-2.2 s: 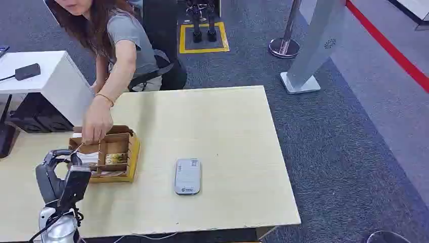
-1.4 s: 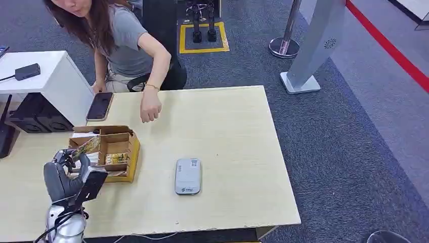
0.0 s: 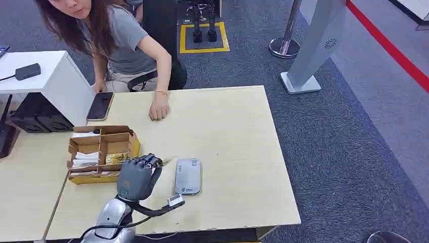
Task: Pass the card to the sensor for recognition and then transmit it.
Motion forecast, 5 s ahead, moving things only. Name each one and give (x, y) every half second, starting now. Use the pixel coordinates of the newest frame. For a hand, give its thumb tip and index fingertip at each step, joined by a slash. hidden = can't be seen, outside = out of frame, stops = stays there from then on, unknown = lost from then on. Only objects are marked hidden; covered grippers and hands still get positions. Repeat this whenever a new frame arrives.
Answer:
yellow printed card: (163, 162) (174, 170) (181, 173) (182, 171) (183, 169) (168, 153) (137, 130) (115, 126) (104, 120) (110, 111) (117, 101)
robot hand: (160, 166)/(160, 161) (170, 172)/(172, 166) (176, 175)/(178, 168) (177, 173)/(179, 167) (177, 171)/(180, 166) (164, 157)/(165, 152) (135, 135)/(134, 129) (112, 132)/(110, 126) (94, 136)/(92, 127) (83, 152)/(81, 135) (73, 167)/(71, 143)
human hand on the right: (151, 114)/(152, 120) (151, 114)/(152, 120) (151, 115)/(152, 121) (151, 115)/(152, 121) (151, 115)/(152, 121) (150, 112)/(152, 120) (141, 110)/(145, 119) (120, 114)/(125, 119) (110, 112)/(115, 115) (116, 102)/(121, 105) (122, 93)/(126, 96)

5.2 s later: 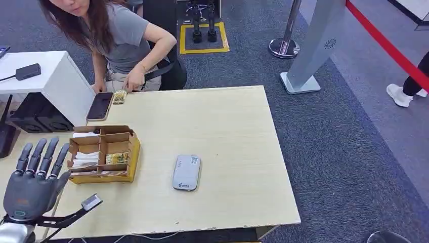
robot hand: (69, 173)/(66, 146) (31, 185)/(18, 152) (45, 181)/(39, 147) (65, 175)/(63, 142) (79, 173)/(76, 140) (82, 172)/(79, 142) (82, 171)/(78, 146) (82, 169)/(78, 148) (82, 166)/(76, 155) (93, 168)/(80, 142) (95, 168)/(82, 139)
human hand on the right: (124, 89)/(129, 92) (129, 104)/(131, 114) (130, 109)/(131, 119) stops

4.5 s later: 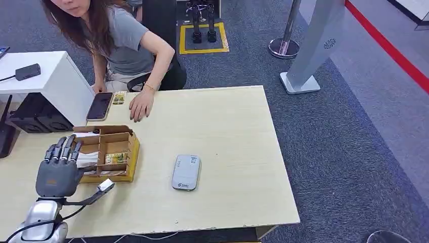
robot hand: (93, 168)/(80, 142) (95, 168)/(82, 139) (95, 168)/(81, 140) (93, 164)/(80, 142) (93, 163)/(80, 142) (94, 162)/(81, 140) (95, 166)/(81, 134) (95, 167)/(83, 139) (94, 166)/(87, 147) (94, 166)/(91, 155) (93, 158)/(90, 150)
human hand on the right: (129, 109)/(131, 119) (129, 109)/(131, 119) (129, 109)/(131, 119) (129, 109)/(131, 119) (129, 109)/(131, 119) (129, 109)/(131, 119) (129, 109)/(131, 119) (126, 106)/(126, 116) (123, 102)/(121, 111) (119, 99)/(116, 106) (117, 106)/(116, 113)

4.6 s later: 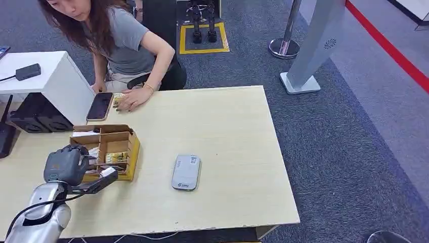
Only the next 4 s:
pale yellow printed card: hidden hidden hidden (88, 129) (76, 109) (65, 88) (71, 83) (134, 93) (145, 100)
robot hand: (94, 166)/(92, 157) (92, 156)/(90, 148) (90, 146)/(88, 139) (87, 134)/(84, 127) (74, 114)/(70, 107) (61, 95)/(57, 87) (65, 103)/(62, 76) (71, 113)/(66, 75) (90, 126)/(63, 92)
human hand on the right: (118, 98)/(115, 105) (117, 108)/(117, 115) (116, 117)/(119, 124) (111, 122)/(116, 127) (91, 107)/(92, 106) (71, 92)/(68, 86) (81, 84)/(78, 79) (132, 91)/(134, 94) (145, 96)/(148, 101)
human hand on the left: (105, 91)/(97, 94) (105, 91)/(97, 94) (105, 91)/(97, 94) (105, 91)/(97, 94) (105, 91)/(97, 94) (105, 91)/(97, 94) outside (1, 38)/(0, 33) (2, 45)/(0, 42)

